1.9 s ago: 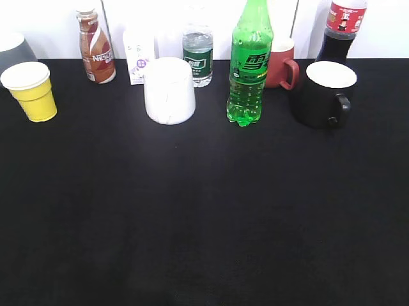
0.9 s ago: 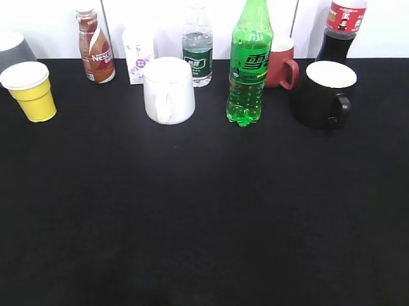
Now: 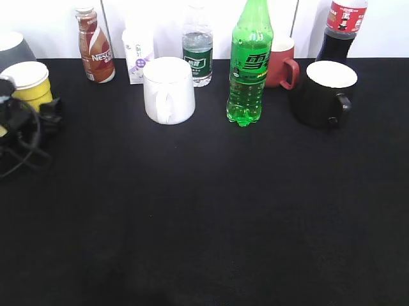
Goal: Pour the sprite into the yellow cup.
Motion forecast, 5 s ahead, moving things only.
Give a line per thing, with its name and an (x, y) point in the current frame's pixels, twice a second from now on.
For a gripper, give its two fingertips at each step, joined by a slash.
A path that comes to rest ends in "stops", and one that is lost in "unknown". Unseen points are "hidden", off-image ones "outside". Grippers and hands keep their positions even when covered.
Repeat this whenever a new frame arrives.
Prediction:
yellow paper cup: (31, 91) (34, 89) (34, 90) (22, 93) (21, 94) (23, 95) (24, 95) (47, 109) (81, 131) (101, 146) (104, 153)
green Sprite bottle: (249, 63) (249, 63) (249, 63) (249, 63) (249, 63) (249, 63) (248, 62) (233, 67) (212, 74) (203, 80) (203, 79)
robot's left gripper: (25, 103)/(59, 105) (34, 92)/(64, 94) (33, 84)/(56, 88) (31, 95)/(56, 105) (31, 95)/(55, 105) (32, 95)/(57, 105) (35, 96)/(59, 107) (35, 95)/(59, 106) (102, 126)/(119, 143) (128, 149)/(141, 170) (128, 156)/(141, 177)
robot's right gripper: outside outside outside outside (287, 91)/(330, 88) (236, 80)/(277, 82) (230, 78)/(268, 77) (228, 70)/(252, 70) (220, 80)/(245, 61) (214, 82)/(222, 51) (221, 70)/(226, 39)

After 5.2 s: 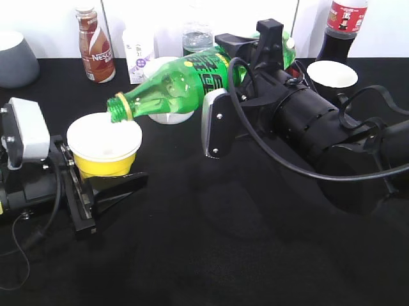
yellow paper cup: (105, 156) (104, 153) (74, 123) (42, 87) (52, 87) (51, 92) stops
green Sprite bottle: (203, 77) (203, 72) (214, 50) (230, 42) (237, 40) (253, 39) (246, 50) (238, 57) stops
robot's left gripper: (128, 156)/(141, 178) (128, 156)/(141, 177) (99, 123)/(118, 135) (34, 86)/(58, 90) (60, 93)/(81, 98) (44, 109)/(75, 113) outside/(15, 125) outside/(15, 116) outside/(19, 114) outside/(24, 171) outside
robot's right gripper: (221, 69)/(225, 38) (223, 67)/(227, 36) (204, 66)/(231, 54) (204, 62)/(231, 51) (204, 62)/(231, 51) (209, 61)/(237, 51) (226, 61)/(250, 60) (218, 66)/(248, 64) (228, 78)/(261, 75) (291, 158)/(331, 144) outside

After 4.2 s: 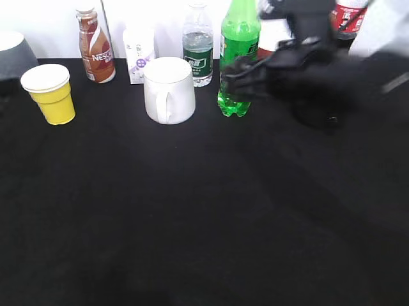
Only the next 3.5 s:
robot's left gripper: outside/(12, 87) outside outside stops
robot's right gripper: (229, 73)/(265, 68) (387, 131)/outside outside outside outside outside stops

